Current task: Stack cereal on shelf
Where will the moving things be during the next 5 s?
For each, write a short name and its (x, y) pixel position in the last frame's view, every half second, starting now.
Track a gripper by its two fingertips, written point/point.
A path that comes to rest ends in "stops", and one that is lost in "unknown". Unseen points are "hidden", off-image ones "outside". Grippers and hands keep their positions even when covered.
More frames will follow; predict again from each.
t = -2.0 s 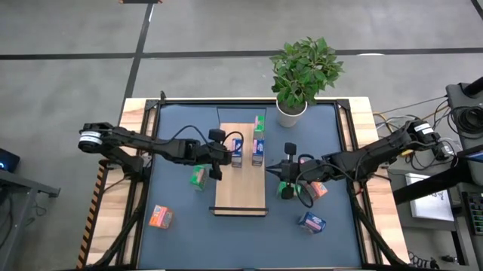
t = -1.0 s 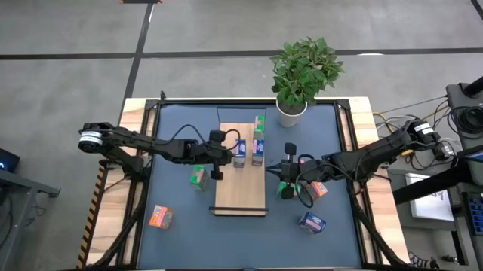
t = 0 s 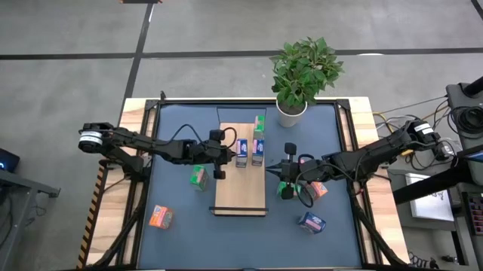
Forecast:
robot's left gripper: (235, 154)/(235, 154) (233, 165)/(233, 165) (238, 160)/(238, 160) (232, 155)/(232, 155) (235, 156)/(235, 156) (235, 157)/(235, 157) (234, 152)/(234, 152) (237, 152)/(237, 152) (237, 154)/(237, 154) (236, 149)/(236, 149) (238, 148)/(238, 148)

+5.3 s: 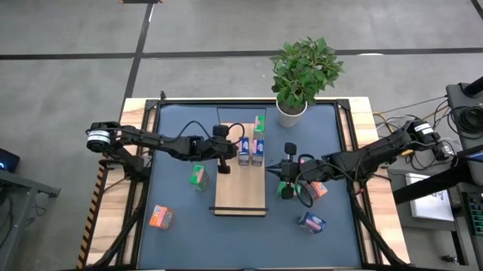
robot's left gripper: (238, 148)/(238, 148) (235, 147)/(235, 147) (238, 150)/(238, 150) (239, 151)/(239, 151) (239, 151)/(239, 151) (232, 151)/(232, 151) (225, 158)/(225, 158) stops
robot's right gripper: (265, 169)/(265, 169) (265, 169)/(265, 169) (265, 169)/(265, 169) (265, 169)/(265, 169) (265, 169)/(265, 169) (265, 174)/(265, 174) (285, 189)/(285, 189) (288, 194)/(289, 191) (293, 187)/(296, 175) (292, 172)/(294, 160) (290, 168)/(293, 155)

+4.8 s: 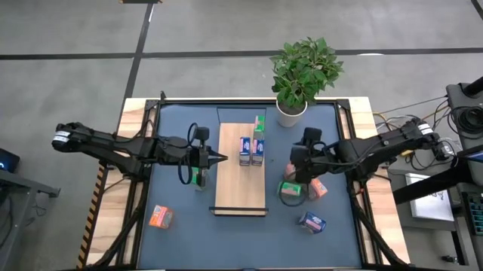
orange cereal box: (295, 170) (295, 170) (295, 170) (293, 172) (290, 172) (275, 172) (261, 173) (253, 174) stops
robot's left gripper: (227, 157)/(227, 157) (227, 156)/(227, 156) (228, 156)/(228, 156) (228, 156)/(228, 156) (228, 156)/(228, 156) (227, 157)/(227, 157) (225, 158)/(225, 158) (225, 162)/(225, 162) (231, 182)/(231, 182) (243, 179)/(243, 179) (245, 176)/(245, 176)
robot's right gripper: (290, 158)/(292, 146) (294, 175)/(296, 160) (296, 173)/(297, 158) (294, 176)/(294, 164) (290, 171)/(291, 164) (273, 168)/(274, 161) (253, 178)/(255, 171) (246, 179)/(248, 167) (260, 173)/(261, 164) (265, 166)/(265, 165) (261, 170)/(261, 170)

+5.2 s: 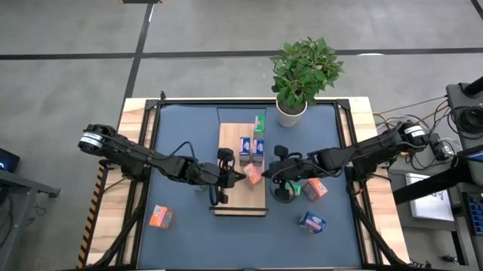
green cereal box: (198, 178) (198, 178) (198, 178) (198, 178) (198, 178) (198, 178) (198, 178) (198, 178) (198, 178) (200, 178) (204, 166)
robot's left gripper: (245, 175)/(245, 175) (245, 176)/(245, 176) (238, 174)/(238, 174) (234, 173)/(234, 173) (234, 173)/(234, 173) (234, 172)/(234, 172) (221, 170)/(221, 170) (191, 167)/(194, 171) (191, 164)/(202, 175) (193, 168)/(203, 176) (195, 171)/(201, 176)
robot's right gripper: (260, 176)/(260, 176) (258, 174)/(258, 174) (245, 176)/(245, 176) (247, 179)/(247, 179) (250, 182)/(250, 182) (251, 181)/(251, 181) (254, 181)/(254, 181) (256, 189)/(256, 189) stops

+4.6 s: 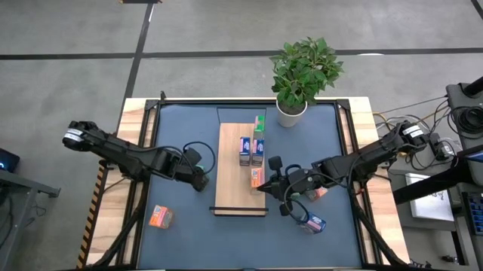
green cereal box: (200, 178) (205, 163) (214, 146) (226, 136) (231, 135) (233, 135) (234, 135) (234, 135) (234, 134) (234, 132) (237, 131)
robot's left gripper: (194, 168)/(202, 176) (196, 170)/(201, 176) (210, 145)/(208, 155) (223, 128)/(220, 136) (227, 129)/(224, 137) (231, 126)/(226, 137) (225, 130)/(222, 137) (219, 141)/(219, 141) (226, 129)/(226, 129) (224, 129)/(224, 129) (231, 128)/(231, 128)

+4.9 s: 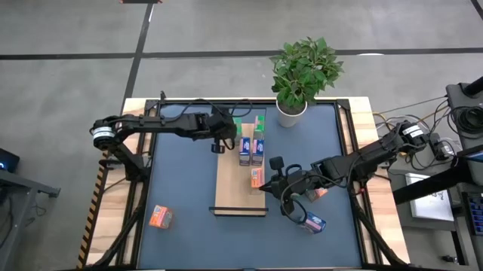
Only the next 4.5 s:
robot's left gripper: (229, 129)/(229, 129) (231, 127)/(231, 127) (232, 132)/(232, 132) (234, 133)/(234, 133) (236, 132)/(236, 132) (233, 130)/(233, 130) (236, 131)/(236, 131) (236, 129)/(236, 129) (230, 132)/(230, 132) (219, 136)/(219, 136)
robot's right gripper: (259, 189)/(259, 189) (259, 189)/(259, 189) (259, 189)/(259, 189) (259, 189)/(259, 189) (258, 190)/(258, 190) (262, 190)/(262, 190) (263, 190)/(263, 190) (263, 190)/(263, 190) (256, 161)/(256, 161) (241, 126)/(241, 126)

